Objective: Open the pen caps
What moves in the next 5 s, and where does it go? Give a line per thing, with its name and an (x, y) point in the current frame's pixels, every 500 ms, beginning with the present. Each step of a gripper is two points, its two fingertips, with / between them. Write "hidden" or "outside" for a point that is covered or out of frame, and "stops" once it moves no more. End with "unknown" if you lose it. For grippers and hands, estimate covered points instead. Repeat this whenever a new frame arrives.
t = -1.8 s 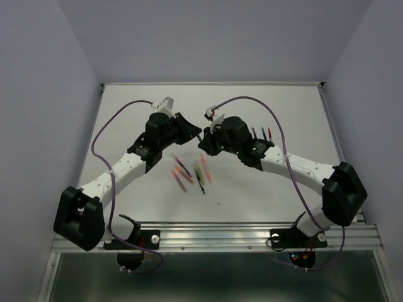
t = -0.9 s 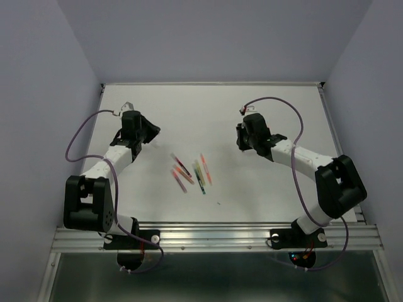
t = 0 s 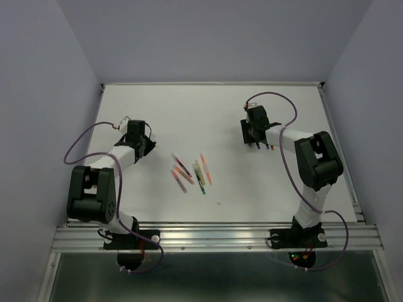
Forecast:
orange highlighter: (206, 169) (206, 169) (206, 169) (206, 169) (206, 169) (206, 169) (210, 166) (212, 165) (208, 158) (203, 149) (203, 149)
translucent orange cap: (201, 156) (201, 156) (201, 156) (201, 156) hidden hidden hidden hidden hidden (195, 136) (195, 136)
robot's left gripper: (150, 147)/(152, 145) (150, 149)/(153, 147) (148, 152)/(156, 144) (144, 143)/(157, 130) (140, 137)/(154, 124) (140, 140)/(155, 127) (141, 141)/(155, 127) (142, 142)/(157, 128) (167, 138)/(182, 129) (184, 135)/(196, 128) (190, 135)/(197, 131)
robot's right gripper: (246, 139)/(254, 137) (237, 127)/(252, 123) (235, 127)/(253, 123) (224, 139)/(243, 134) (209, 166)/(227, 158) (205, 168)/(223, 160) (206, 169)/(219, 163) (213, 166)/(213, 165) (213, 156)/(214, 156) (203, 149)/(203, 149) (201, 150)/(201, 149)

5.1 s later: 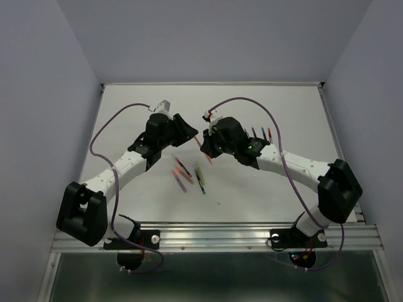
orange highlighter: (203, 149) (201, 147) (201, 147) (207, 150) (217, 169) (237, 144) (241, 142) stops
translucent orange cap: (195, 137) (195, 134) (194, 133) hidden hidden hidden hidden hidden hidden (168, 144) (168, 144)
robot's left gripper: (191, 135)/(198, 131) (195, 131)/(196, 130) (195, 130)/(196, 130) (194, 122)/(195, 121) (174, 106)/(175, 106) (162, 139)/(164, 138) (156, 142)/(157, 141) (157, 139)/(159, 138) (162, 139)/(164, 138) (164, 142)/(167, 140) (162, 144)/(169, 139)
robot's right gripper: (200, 149)/(200, 149) (198, 146)/(199, 146) (195, 146)/(198, 143) (201, 154)/(202, 153) (213, 167)/(214, 166) (236, 143)/(237, 143) (240, 141)/(244, 140) (234, 141)/(250, 137) (230, 130)/(249, 125) stops

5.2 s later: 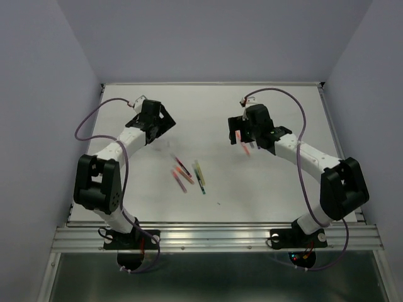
yellow highlighter: (200, 172) (200, 172) (200, 172) (202, 171) (208, 166) (213, 155) (206, 148) (203, 144) (203, 143) (204, 141) (211, 158)
translucent yellow cap: (196, 163) hidden hidden hidden hidden (207, 146) (200, 138) (198, 135) (198, 134) hidden hidden
robot's left gripper: (156, 135)/(172, 124) (148, 127)/(164, 115) (148, 131)/(164, 119) (147, 131)/(163, 119) (148, 132)/(164, 120) (170, 133)/(186, 124) (191, 137)/(204, 130) (197, 134)/(203, 131) (199, 132)/(201, 131) (199, 129)/(202, 128) (189, 108)/(191, 107)
robot's right gripper: (228, 137)/(247, 133) (201, 164)/(219, 155) (198, 171)/(216, 162) (199, 172)/(216, 164) (208, 168)/(208, 168) (212, 156)/(213, 156) (204, 147)/(205, 146) (200, 143)/(201, 142) (199, 143)/(201, 141) (199, 141)/(201, 140) (209, 169)/(210, 169)

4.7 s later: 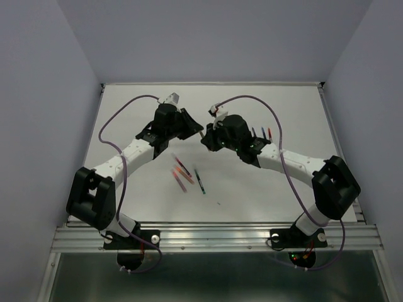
yellow highlighter: (205, 140) (216, 170) (229, 157) (237, 147) (237, 147) (237, 147) (237, 147) hidden (237, 147) stops
robot's left gripper: (199, 128)/(201, 126) (180, 104)/(182, 103) (171, 133)/(173, 131) (164, 139)/(167, 137) (163, 140)/(166, 139) (162, 143)/(165, 141) (161, 145)/(165, 143) (158, 140)/(167, 135) (148, 124)/(165, 113) (147, 130)/(164, 119) (147, 130)/(164, 119)
robot's right gripper: (201, 143)/(202, 142) (212, 170)/(214, 170) (232, 148)/(233, 147) (236, 148)/(243, 146) (225, 137)/(243, 131) (225, 138)/(243, 132) (225, 140)/(243, 134) (222, 143)/(240, 137) (202, 178)/(218, 167) (198, 181)/(214, 170) (204, 173)/(205, 173)

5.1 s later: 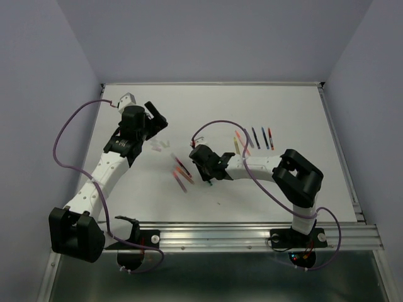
green pen: (203, 172) (202, 156) (199, 149) (196, 147) (196, 146) (197, 149) (209, 172) (225, 166) (232, 151) stops
clear pen cap: hidden (195, 137) (192, 137) (190, 136) hidden hidden hidden hidden hidden hidden (164, 152)
robot's left gripper: (147, 130)/(165, 119) (172, 137)/(188, 128) (186, 136)/(197, 130) (189, 134)/(194, 131) (191, 131)/(193, 130) (190, 129)/(192, 128) (167, 101)/(168, 99) (163, 120)/(164, 119) (158, 146)/(160, 144) (159, 154)/(161, 152) (155, 156)/(165, 148)
robot's right gripper: (205, 173)/(206, 172) (205, 153)/(206, 152) (199, 149)/(200, 149) (195, 147)/(196, 147) (193, 147)/(198, 144) (192, 140)/(192, 140) (204, 175)/(204, 175) (223, 155)/(224, 155) (231, 148)/(234, 147) (219, 146)/(234, 143) (210, 146)/(227, 139)

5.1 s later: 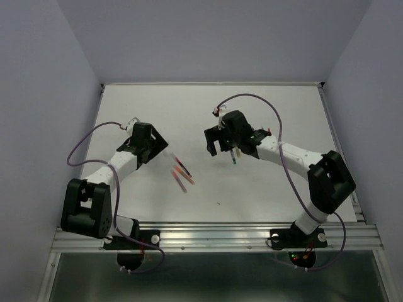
red pen: (181, 165) (181, 165) (181, 165) (178, 167) (178, 167) (182, 167) (187, 167) (192, 166) (192, 151) (190, 149) (188, 147)
orange-tipped brown highlighter: (183, 174) (183, 174) (183, 175) (178, 178) (173, 181) stops
pink highlighter: (179, 181) (179, 181) (179, 181) (176, 182) (170, 187) stops
robot's left gripper: (153, 154)/(166, 144) (144, 138)/(159, 125) (142, 140)/(157, 126) (142, 140)/(157, 127) (142, 140)/(157, 127) (142, 142)/(157, 129) (141, 142)/(156, 128) (147, 139)/(162, 127) (172, 141)/(187, 131) (179, 136)/(185, 132) (182, 133)/(183, 132)
robot's right gripper: (206, 149)/(223, 141) (184, 164)/(199, 152) (182, 163)/(197, 151) (182, 164)/(197, 152) (179, 162)/(195, 151) (174, 167)/(190, 155) (180, 163)/(183, 161) (190, 165)/(192, 164) (191, 149)/(192, 149) (187, 146)/(188, 146) (184, 147)/(189, 144)

